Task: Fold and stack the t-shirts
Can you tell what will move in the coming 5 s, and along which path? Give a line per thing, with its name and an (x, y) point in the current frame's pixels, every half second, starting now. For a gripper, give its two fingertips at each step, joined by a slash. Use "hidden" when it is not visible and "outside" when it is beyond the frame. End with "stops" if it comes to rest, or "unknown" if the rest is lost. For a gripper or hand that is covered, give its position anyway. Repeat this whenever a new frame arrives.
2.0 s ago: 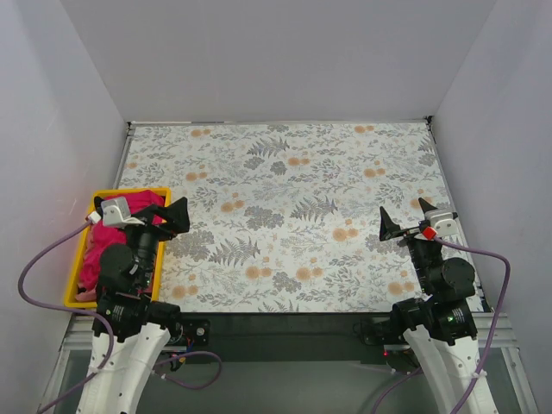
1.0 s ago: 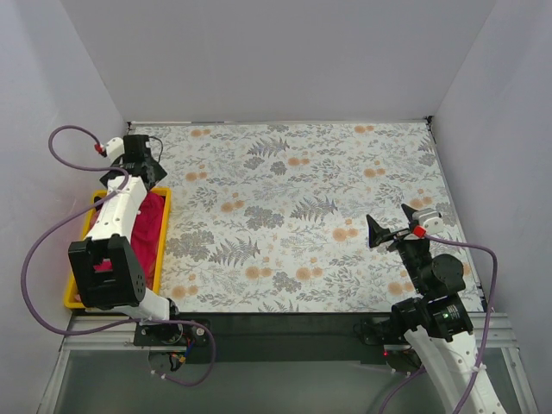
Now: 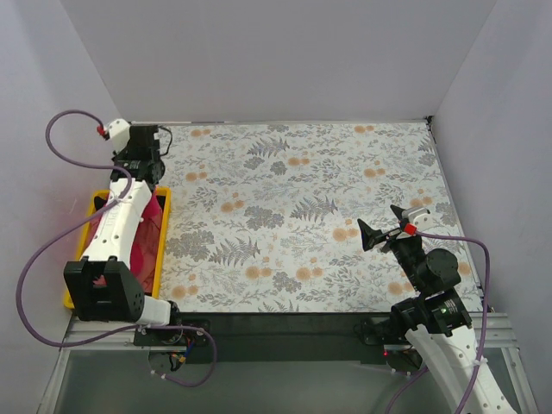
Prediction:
magenta t-shirt: (126, 229) (200, 224) (274, 232) (282, 244) (272, 246) (271, 244) (280, 233) (303, 210) (304, 209) (301, 209) (295, 211)
robot's left gripper: (136, 173)/(139, 171) (252, 142)/(256, 142) (312, 209)/(315, 209) (254, 252)/(257, 252) (223, 256)/(249, 247) (225, 266)/(247, 261) (219, 228)/(234, 228) (225, 199)/(252, 193) (239, 233)/(260, 223) (245, 226)/(247, 226) (210, 207)/(214, 207)
robot's right gripper: (359, 218)/(389, 205) (359, 218)/(389, 205) (352, 221)/(380, 208) (331, 205)/(356, 196) (305, 208)/(326, 202) (296, 214)/(308, 208) (346, 209)/(346, 209) (377, 212)/(377, 212) (371, 213)/(371, 213) (375, 214)/(375, 214) (384, 204)/(384, 204)

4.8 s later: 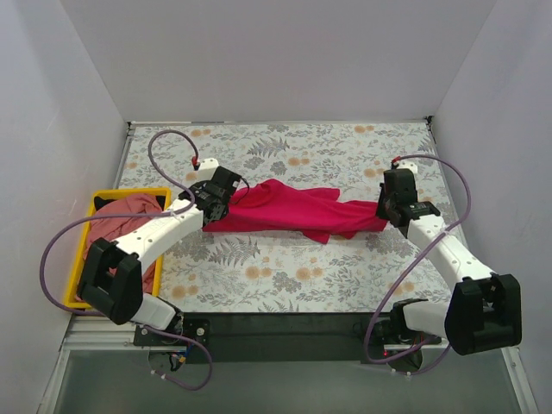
robot's left gripper: (208, 209)/(211, 209) (205, 190)/(227, 189) (197, 226)/(221, 216) (207, 227)/(223, 216) (212, 224)/(215, 221) (204, 219)/(206, 218) (200, 222)/(202, 221) (185, 199)/(187, 198) (196, 201)/(198, 200) (192, 196)/(194, 195) (192, 196)/(194, 195)
robot's right gripper: (385, 209)/(385, 209) (378, 180)/(383, 180) (358, 201)/(379, 202) (351, 224)/(372, 224) (353, 222)/(375, 222) (370, 223)/(392, 230) (373, 227)/(376, 228) (396, 200)/(396, 200) (371, 174)/(371, 174) (360, 177)/(375, 180) (361, 188)/(371, 195)

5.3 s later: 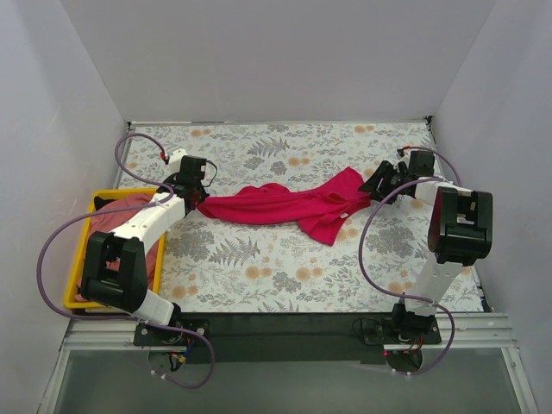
magenta t-shirt: (300, 205) (300, 205) (300, 205) (299, 171) (299, 127) (298, 153) (310, 198) (303, 217) (302, 214) (302, 216) (302, 220)
robot's left gripper: (193, 196)/(194, 195) (193, 196)/(195, 195) (192, 196)/(194, 195) (186, 123)/(188, 121) (152, 85)/(154, 84) (126, 84)/(129, 83) (201, 141)/(203, 140) (208, 168)/(210, 167) (207, 158)/(209, 157) (206, 163)/(208, 162) (205, 172)/(207, 171)
robot's right gripper: (359, 189)/(368, 195) (359, 189)/(367, 195) (366, 191)/(366, 191) (395, 115)/(395, 115) (453, 66)/(453, 66) (506, 63)/(506, 63) (412, 96)/(412, 96) (379, 141)/(379, 141) (385, 138)/(385, 138) (387, 157)/(387, 157) (386, 173)/(386, 173)

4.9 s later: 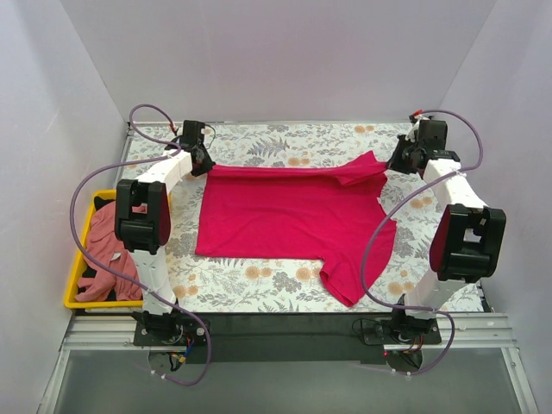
robot's left gripper: (205, 171)/(207, 170) (205, 185)/(206, 184) (205, 189)/(206, 188) (203, 188)/(204, 187) (201, 189)/(204, 187) (191, 173)/(205, 164) (206, 177)/(216, 171) (207, 178)/(215, 174) (206, 179)/(212, 175) (205, 179)/(216, 171) (195, 175)/(213, 164)
robot's right gripper: (387, 165)/(387, 165) (382, 194)/(382, 194) (380, 202)/(380, 202) (379, 203)/(379, 203) (377, 207)/(379, 208) (376, 161)/(386, 166) (366, 159)/(374, 165) (368, 162)/(368, 162) (380, 165)/(380, 165) (381, 162)/(382, 164) (371, 145)/(380, 147)

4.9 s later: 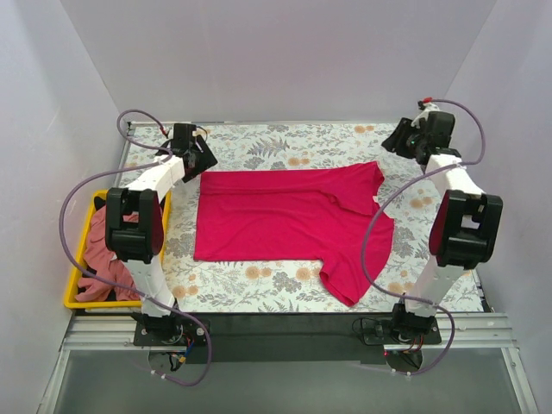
robot's left gripper: (196, 176)/(213, 164) (192, 210)/(212, 200) (189, 215)/(209, 206) (189, 215)/(209, 206) (189, 214)/(209, 205) (189, 214)/(209, 205) (189, 215)/(209, 206) (192, 207)/(212, 198) (199, 183)/(215, 173) (200, 185)/(214, 176) (198, 181)/(211, 171)
robot's right gripper: (381, 144)/(390, 146) (324, 190)/(328, 188) (330, 201)/(333, 200) (331, 199)/(334, 197) (333, 200)/(334, 199) (333, 199)/(333, 199) (328, 202)/(328, 202) (324, 193)/(335, 190) (381, 154)/(391, 161) (370, 162)/(375, 168) (383, 167)/(383, 167)

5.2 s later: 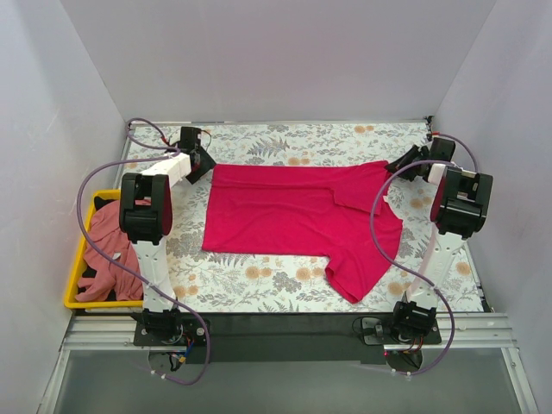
robot's left gripper: (200, 179)/(211, 169) (206, 170)/(220, 160) (227, 168)/(237, 162) (225, 168)/(234, 163) (223, 169)/(230, 163) (221, 169)/(228, 163) (211, 168)/(228, 155) (195, 186)/(217, 173) (194, 247)/(215, 233) (197, 251)/(212, 238) (199, 256)/(205, 251)
robot's right gripper: (386, 167)/(386, 167) (385, 163)/(389, 167) (384, 154)/(389, 159) (384, 162)/(384, 162) (391, 170)/(391, 170) (394, 162)/(394, 162) (392, 152)/(401, 160) (379, 160)/(397, 166) (362, 230)/(382, 233) (364, 236)/(383, 239) (368, 238)/(388, 240)

